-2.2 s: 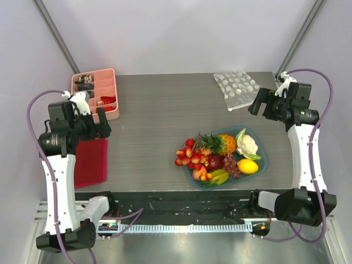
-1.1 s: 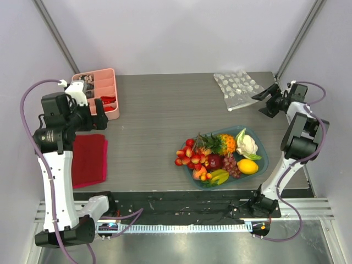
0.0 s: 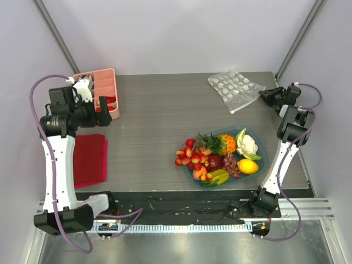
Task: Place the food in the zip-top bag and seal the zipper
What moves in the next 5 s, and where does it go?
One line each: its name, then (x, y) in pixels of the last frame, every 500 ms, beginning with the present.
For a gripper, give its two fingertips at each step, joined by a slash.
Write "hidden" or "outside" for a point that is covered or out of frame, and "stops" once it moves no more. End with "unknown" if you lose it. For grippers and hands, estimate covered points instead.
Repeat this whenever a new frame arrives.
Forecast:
clear dotted zip-top bag: (235, 90) (234, 91) (222, 96) (184, 121) (175, 133) (168, 137) (166, 137) (168, 131) (167, 129) (169, 130) (172, 127)
robot's left gripper: (89, 119)/(111, 118) (90, 117)/(111, 117) (96, 110)/(116, 112) (140, 116)/(154, 121) (165, 129)/(176, 132) (172, 128)/(181, 131) (176, 130)/(176, 130) (170, 121)/(170, 121) (168, 119)/(168, 119) (155, 121)/(157, 120) (153, 114)/(166, 119)
robot's right gripper: (260, 93)/(260, 94) (260, 81)/(260, 81) (225, 70)/(225, 71) (196, 96)/(196, 96) (180, 109)/(181, 109) (179, 111)/(179, 111) (174, 110)/(180, 114) (172, 117)/(177, 118) (173, 119)/(174, 119) (181, 122)/(181, 122) (175, 121)/(175, 121)

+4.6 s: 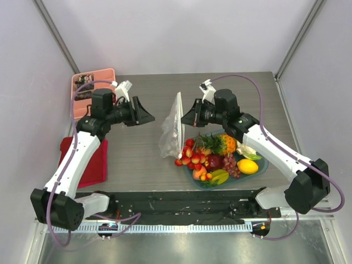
clear dotted zip-top bag: (173, 130) (172, 125) (168, 126) (170, 124) (170, 124) (160, 135) (157, 142) (162, 145) stops
robot's left gripper: (148, 119)/(155, 118) (153, 112)/(167, 116) (157, 108)/(173, 113) (154, 108)/(167, 111) (156, 112)/(161, 114) (133, 116)/(134, 117) (141, 137)/(141, 137) (149, 138)/(149, 138) stops
robot's right gripper: (180, 121)/(180, 121) (174, 121)/(174, 121) (172, 120)/(172, 120) (171, 118)/(171, 118) (171, 116)/(171, 116) (179, 120)/(179, 120) (172, 133)/(179, 129) (191, 130)/(203, 120) (194, 134)/(203, 131) (190, 136)/(197, 134) (199, 133)/(210, 125)

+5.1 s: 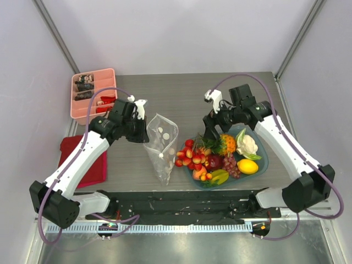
toy pineapple: (221, 144) (221, 145) (222, 144) (224, 141) (224, 133) (213, 115) (191, 89) (182, 112) (175, 136) (171, 147) (164, 155)
robot's left gripper: (148, 140)/(148, 140) (148, 140)/(148, 140) (148, 140)/(148, 140) (148, 140)/(148, 140) (148, 140)/(148, 140) (150, 140)/(150, 140) (153, 139)/(153, 139) (152, 136)/(152, 136) (155, 136)/(155, 136) (157, 134)/(157, 134) (157, 133)/(157, 133)
robot's right gripper: (205, 136)/(214, 124) (209, 154)/(210, 135) (206, 144)/(206, 139) (209, 138)/(209, 137) (210, 130)/(210, 129) (212, 100)/(212, 99) (199, 68)/(200, 68) (169, 101)/(169, 101) (178, 116)/(178, 116) (169, 127)/(170, 126) (159, 137)/(163, 137)

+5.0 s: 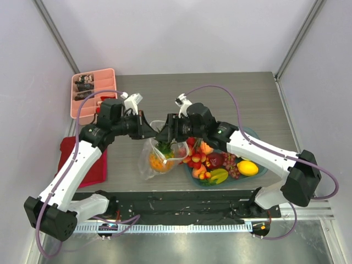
clear dotted zip-top bag: (163, 151) (163, 147) (163, 147) (160, 142) (162, 145) (162, 147) stops
toy pineapple: (163, 156) (159, 156) (159, 156) (163, 151) (163, 154) (159, 162) stops
red lychee bunch: (191, 153) (191, 153) (191, 153) (191, 153) (191, 153) (191, 153) (191, 153) (191, 153) (191, 153) (191, 148) (188, 125)
robot's left gripper: (156, 133)/(157, 133) (155, 134)/(155, 134) (155, 135)/(155, 135) (145, 137)/(146, 137) (148, 144)/(148, 144) (150, 145)/(150, 145) (151, 143)/(151, 143) stops
robot's right gripper: (156, 138)/(165, 137) (170, 129)/(181, 123) (182, 143)/(183, 143) (174, 138)/(174, 138) (176, 136)/(176, 136) (178, 135)/(178, 135) (194, 125)/(204, 122) (196, 140)/(207, 138) (196, 139)/(197, 139) (196, 132)/(197, 132) (200, 103)/(200, 103)

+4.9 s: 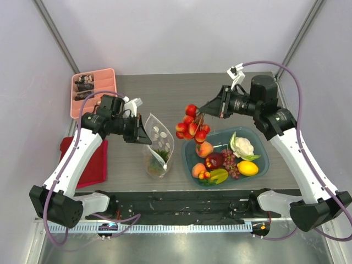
clear dotted zip-top bag: (159, 147) (159, 147) (161, 147) (163, 147) (163, 147) (164, 148) (161, 145) (160, 150) (160, 150) (160, 150) (154, 139)
toy pineapple: (158, 162) (158, 162) (158, 162) (158, 162) (159, 162) (159, 162) (156, 157) (152, 158) (151, 157) (150, 157) (153, 149)
red lychee bunch: (192, 124) (167, 129) (164, 134) (166, 138) (164, 146) (165, 148) (165, 140) (164, 147) (163, 148) (163, 148) (156, 138)
robot's left gripper: (151, 142)/(151, 142) (151, 142)/(151, 142) (152, 143)/(152, 143) (152, 143)/(152, 143) (153, 144)/(153, 144) (154, 142)/(154, 142) (155, 142)/(155, 142) (154, 144)/(154, 143) (153, 142)/(153, 142) (153, 142)/(153, 142) (140, 127)/(141, 127)
robot's right gripper: (201, 109)/(201, 109) (174, 105)/(174, 105) (169, 122)/(169, 122) (172, 118)/(172, 118) (162, 130)/(162, 129) (157, 135)/(157, 134) (157, 122)/(158, 122) (153, 143)/(161, 133) (174, 129)/(186, 116) (181, 151)/(184, 149) (170, 138)/(170, 138)

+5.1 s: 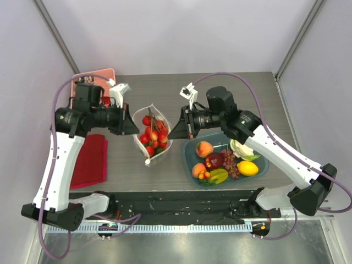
clear dotted zip-top bag: (152, 135) (157, 142) (160, 146) (162, 146) (161, 145) (160, 146) (159, 146) (158, 146) (158, 147) (156, 152) (153, 156)
toy pineapple: (154, 146) (160, 157) (162, 162) (159, 163) (159, 162) (158, 163) (158, 163) (158, 163) (156, 163) (145, 163) (147, 167)
red lychee bunch: (154, 135) (157, 141) (160, 143) (161, 143) (160, 143) (160, 143) (159, 144) (159, 144) (159, 145) (158, 147) (156, 148)
peach: (205, 149) (205, 149) (205, 149) (205, 149) (205, 149) (205, 149) (206, 149) (206, 146) (192, 119) (161, 131) (157, 139)
dark red apple: (215, 161) (215, 161) (215, 161) (215, 161) (215, 161) (215, 161) (215, 162) (215, 161) (204, 152) (204, 152) (206, 151)
robot's left gripper: (139, 130)/(140, 131) (145, 136)/(145, 136) (146, 143)/(147, 143) (149, 142)/(149, 142) (150, 142)/(150, 142) (150, 143)/(150, 143) (149, 145)/(150, 145) (150, 144)/(150, 144) (149, 143)/(150, 143) (150, 140)/(150, 140) (152, 142)/(152, 142)
robot's right gripper: (169, 137)/(169, 137) (169, 140)/(169, 140) (173, 136)/(173, 136) (185, 136)/(192, 133) (207, 152)/(214, 140) (207, 155)/(220, 144) (201, 151)/(217, 146) (201, 151)/(212, 148) (188, 114)/(199, 108) (159, 138)/(169, 131) (150, 142)/(160, 135)

